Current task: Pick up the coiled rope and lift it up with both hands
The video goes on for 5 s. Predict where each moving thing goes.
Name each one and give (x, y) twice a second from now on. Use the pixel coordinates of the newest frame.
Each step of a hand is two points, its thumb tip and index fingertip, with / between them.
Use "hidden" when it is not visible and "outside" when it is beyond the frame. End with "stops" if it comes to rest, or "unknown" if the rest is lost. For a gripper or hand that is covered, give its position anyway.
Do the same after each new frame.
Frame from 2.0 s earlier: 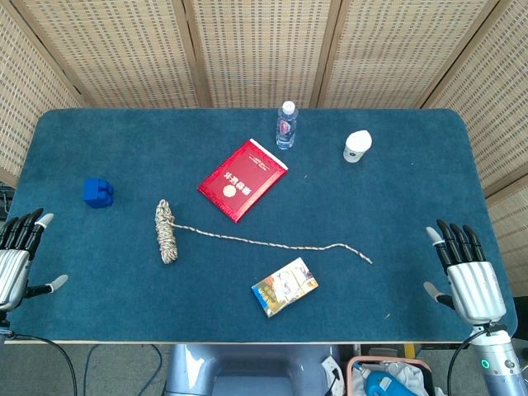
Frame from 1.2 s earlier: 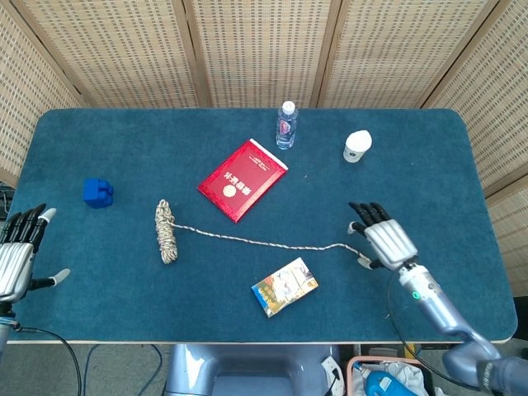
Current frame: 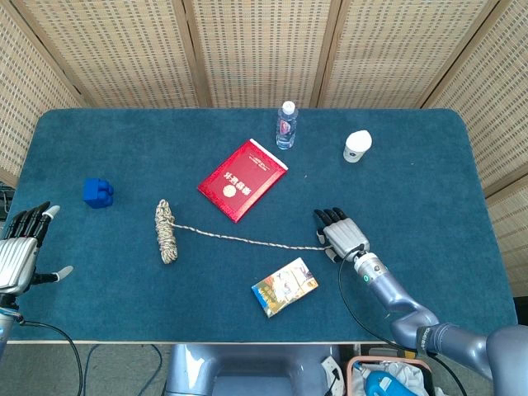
coiled beige rope: (168, 231) (168, 231) (169, 231) (170, 231) (171, 230) (172, 230) (172, 230) (170, 232) (176, 222) (199, 202) (233, 180)
left five-fingered robot hand: (72, 267)/(59, 206) (72, 267)/(59, 206) (82, 260)/(80, 199) (114, 243)/(137, 194) (149, 227)/(175, 204) (162, 224)/(188, 210) (167, 226)/(192, 216) (167, 229)/(182, 219) (171, 224)/(184, 207) (190, 210)/(201, 187) (222, 189)/(227, 167)
right five-fingered robot hand: (327, 250)/(322, 243) (325, 250)/(323, 246) (329, 249)/(326, 245) (331, 250)/(329, 246) (336, 246)/(334, 242) (339, 246)/(337, 242) (339, 246)/(337, 242) (340, 245)/(339, 241) (343, 235)/(342, 231) (343, 228)/(342, 224) (335, 236)/(333, 232)

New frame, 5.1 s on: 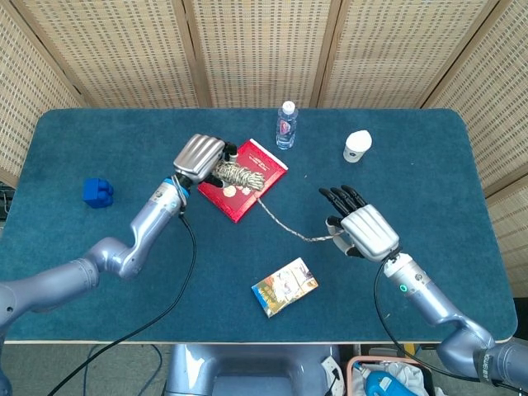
coiled beige rope: (239, 176) (252, 181) (267, 192) (275, 211) (272, 216) (263, 205) (264, 186) (267, 168) (271, 165) (275, 178) (280, 197)
left five-fingered robot hand: (229, 185)/(233, 163) (238, 190)/(243, 167) (253, 200)/(261, 178) (262, 218)/(271, 196) (259, 223)/(271, 203) (248, 213)/(259, 192) (250, 195)/(257, 172) (254, 179)/(257, 155) (257, 177)/(258, 153) (260, 187)/(264, 164) (265, 202)/(273, 178)
right five-fingered robot hand: (333, 238)/(332, 233) (311, 242)/(309, 238) (286, 204)/(283, 199) (268, 152)/(266, 147) (292, 121)/(292, 115) (333, 139)/(333, 133) (328, 174)/(328, 168) (320, 201)/(319, 196) (313, 218)/(312, 213) (298, 219)/(296, 213) (284, 194)/(282, 188)

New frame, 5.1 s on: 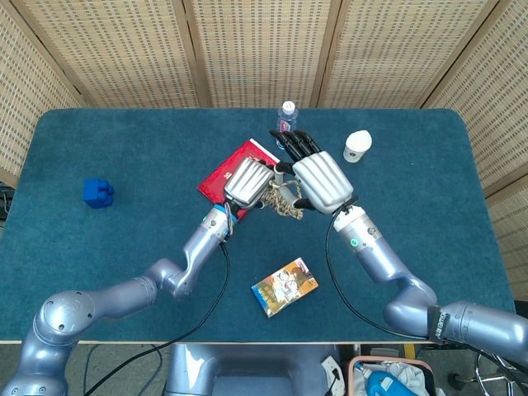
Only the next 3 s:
coiled beige rope: (280, 201) (277, 208) (273, 208) (276, 199) (280, 185) (283, 182) (278, 180)
left five-fingered robot hand: (266, 205)/(275, 181) (261, 213)/(273, 189) (256, 214)/(268, 192) (259, 207)/(268, 184) (265, 194)/(268, 171) (268, 191)/(269, 167) (264, 190)/(264, 164)
right five-fingered robot hand: (281, 189)/(279, 183) (292, 166)/(290, 160) (305, 166)/(304, 161) (310, 179)/(310, 174) (313, 194)/(312, 190) (313, 218)/(312, 190) (342, 229)/(340, 174)

